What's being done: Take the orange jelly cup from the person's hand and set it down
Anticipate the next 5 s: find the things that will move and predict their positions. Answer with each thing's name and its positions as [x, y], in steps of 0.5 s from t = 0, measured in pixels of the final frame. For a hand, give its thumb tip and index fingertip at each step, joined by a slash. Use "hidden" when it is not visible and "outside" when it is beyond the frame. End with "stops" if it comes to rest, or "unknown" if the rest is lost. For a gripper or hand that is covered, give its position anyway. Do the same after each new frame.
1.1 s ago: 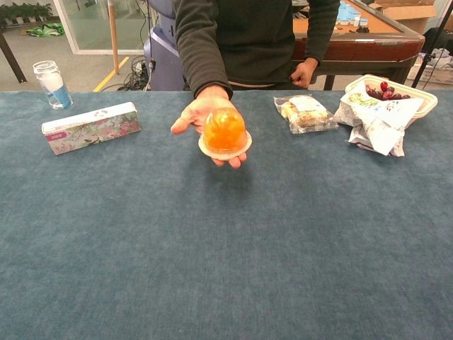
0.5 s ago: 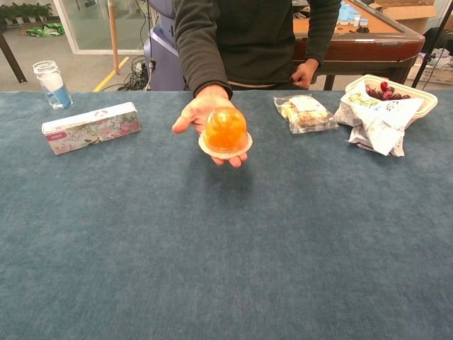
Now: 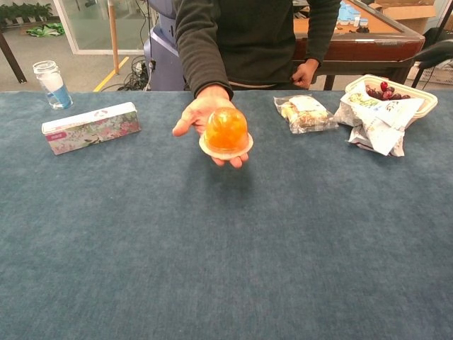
orange jelly cup: [226, 133] [226, 131] [227, 129] [226, 126] [228, 121] [269, 103] [325, 103] [347, 142] [341, 165] [337, 168] [337, 168]
white and black robot hand: [452, 149]/[415, 59] [331, 148]/[279, 74] [255, 145]/[213, 84] [230, 144]/[201, 104] [224, 136]/[206, 114] [262, 115]/[247, 95] [318, 114]/[302, 94] [341, 151]/[326, 135] [351, 160]/[329, 137] [410, 137]/[384, 96] outside
human hand on the left: [174, 134]/[220, 165] [173, 135]/[219, 163] [174, 137]/[221, 161] [173, 136]/[221, 158] [172, 133]/[222, 155] [172, 129]/[223, 149] [170, 127]/[222, 145] [169, 126]/[221, 144] [169, 127]/[220, 141] stops

